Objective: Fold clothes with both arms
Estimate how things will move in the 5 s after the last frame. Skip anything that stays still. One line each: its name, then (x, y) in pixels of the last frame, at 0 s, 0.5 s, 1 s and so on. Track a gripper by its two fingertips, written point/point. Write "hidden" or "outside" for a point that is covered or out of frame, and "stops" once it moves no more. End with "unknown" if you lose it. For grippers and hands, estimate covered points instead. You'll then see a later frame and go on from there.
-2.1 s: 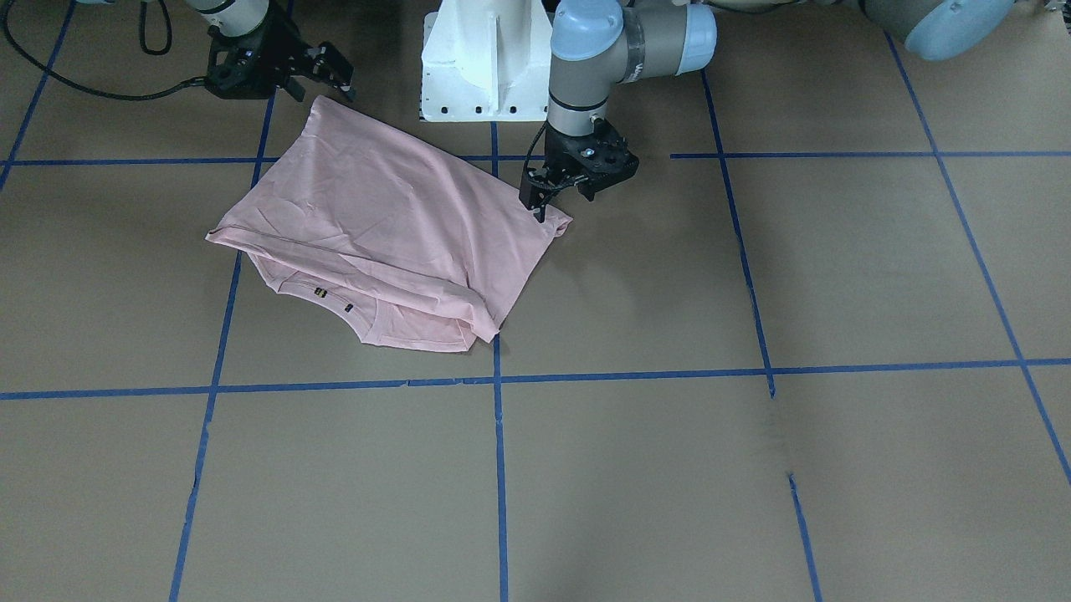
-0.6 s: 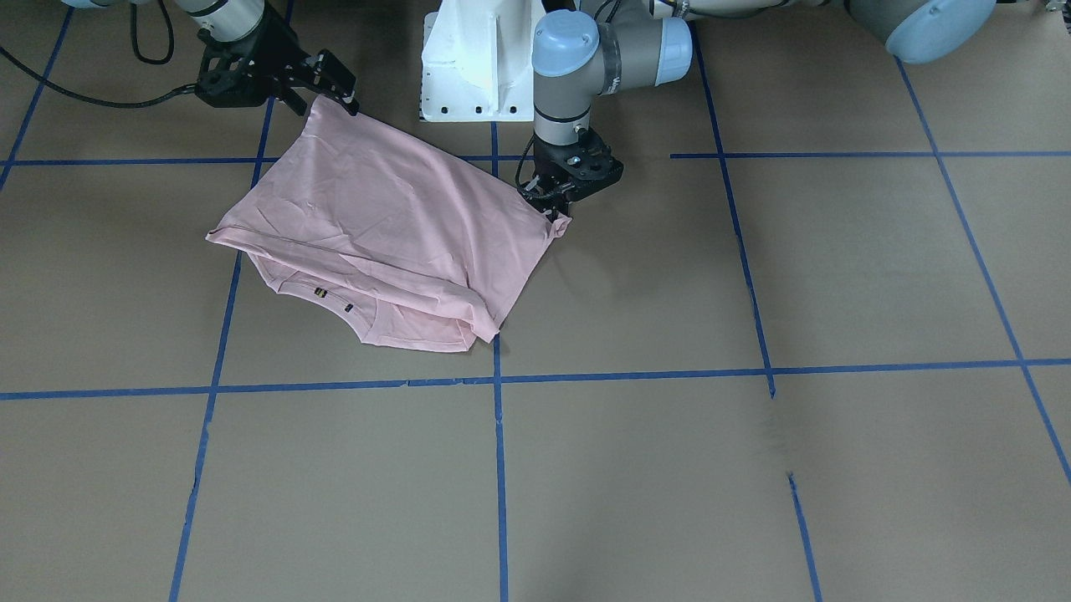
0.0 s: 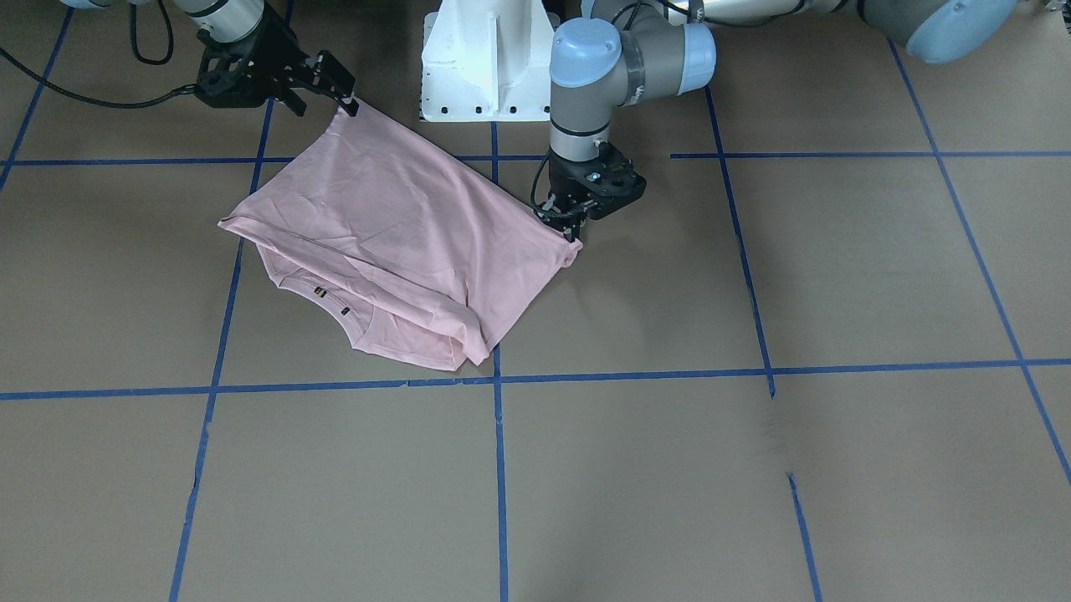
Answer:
pink T-shirt: (398, 242) (433, 276) (464, 310) (489, 345) stops
robot's left gripper: (571, 241)/(570, 241) (592, 306)/(592, 307) (599, 412)/(599, 413) (602, 472)/(601, 472) (619, 468)/(584, 479) (632, 337)/(577, 354) (604, 212)/(564, 235) (580, 169)/(546, 195) (585, 178)/(551, 205) (582, 185)/(555, 206) (570, 191)/(560, 199)
robot's right gripper: (356, 112)/(307, 113) (351, 119)/(303, 119) (355, 141)/(308, 140) (366, 166)/(318, 163) (364, 173)/(316, 169) (354, 182)/(307, 177) (352, 184)/(304, 179) stops

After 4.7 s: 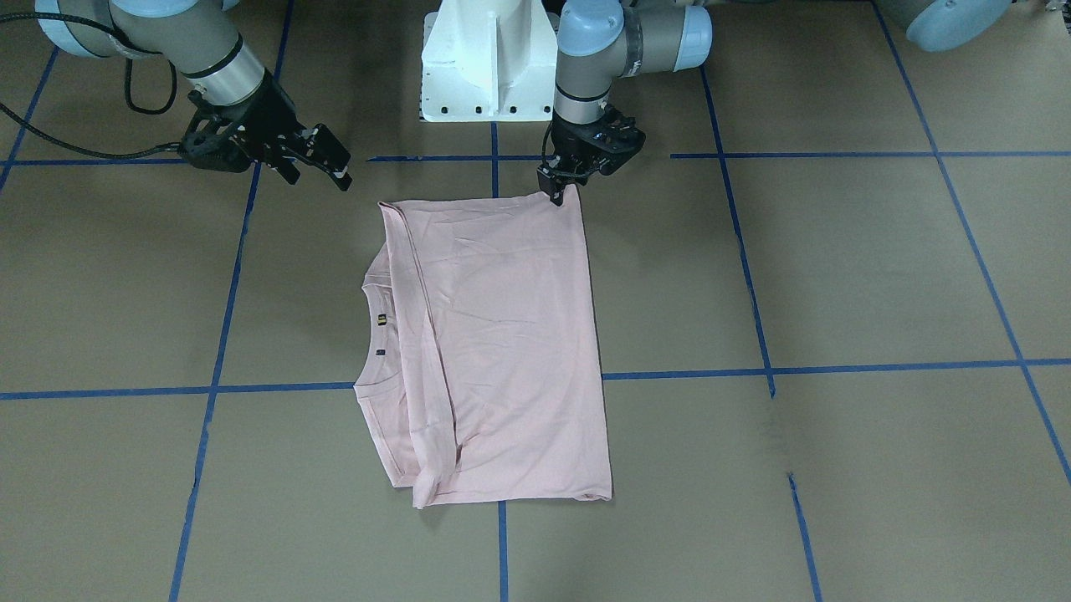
robot's right gripper: (347, 187)/(299, 182) (345, 188)/(298, 183) (350, 196)/(302, 189) (407, 212)/(358, 197) (431, 220)/(384, 204) (440, 237)/(393, 218) (437, 242)/(390, 223) (436, 239)/(390, 220) (437, 235)/(391, 215) (436, 233)/(394, 216) (433, 227)/(405, 215)

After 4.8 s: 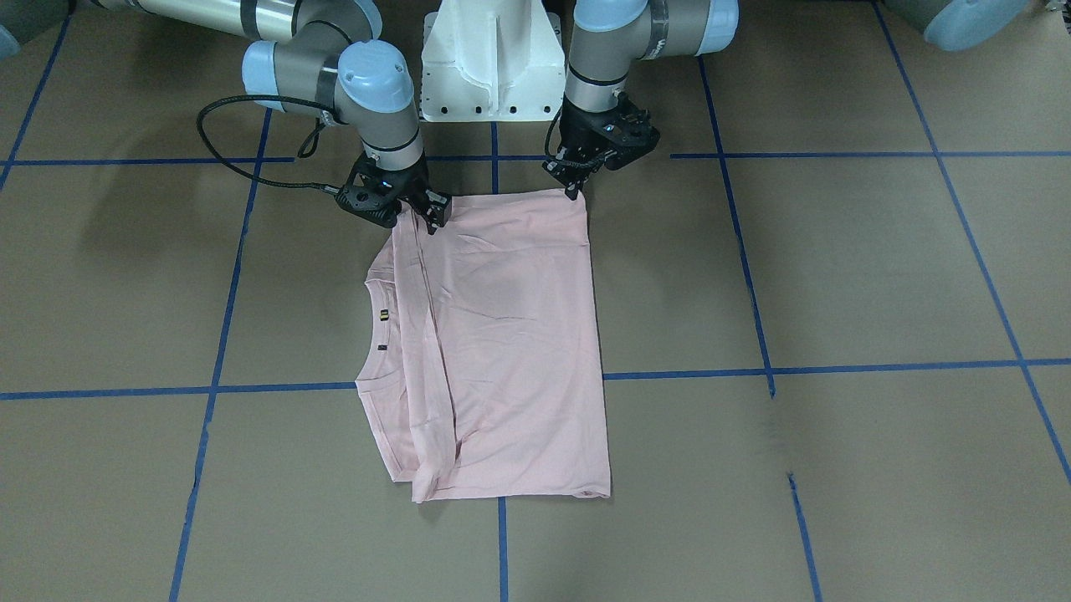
pink T-shirt: (490, 343) (488, 340) (485, 337) (486, 322) (491, 293) (496, 265) (495, 277) (493, 304) (491, 331) (489, 340) (488, 340)
robot's left gripper: (572, 198)/(571, 199) (572, 198)/(571, 199) (570, 197)/(569, 197) (565, 171)/(563, 171) (572, 113)/(571, 113) (573, 105)/(571, 106) (574, 149)/(573, 149) (571, 186)/(570, 186) (591, 294)/(589, 295) (681, 373)/(642, 391) (700, 358)/(645, 380)
robot's right gripper: (434, 229)/(401, 215) (425, 223)/(417, 219) (427, 217)/(424, 216) (429, 206)/(427, 205) (430, 158)/(427, 157) (430, 155)/(427, 155) (424, 206)/(421, 206) (435, 249)/(432, 248) (446, 338)/(442, 337) (440, 452)/(401, 434) (391, 487)/(332, 461)

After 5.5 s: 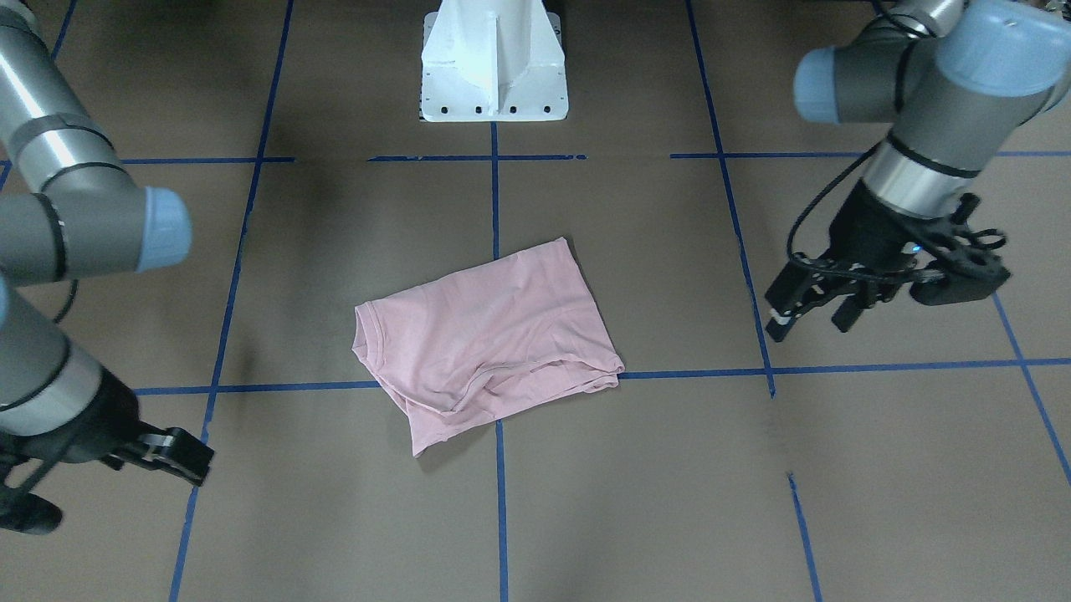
robot's left gripper: (830, 330)/(769, 338) (1057, 307)/(979, 304) outside outside outside outside stops
robot's right gripper: (199, 478)/(124, 464) outside outside outside outside outside outside outside stops

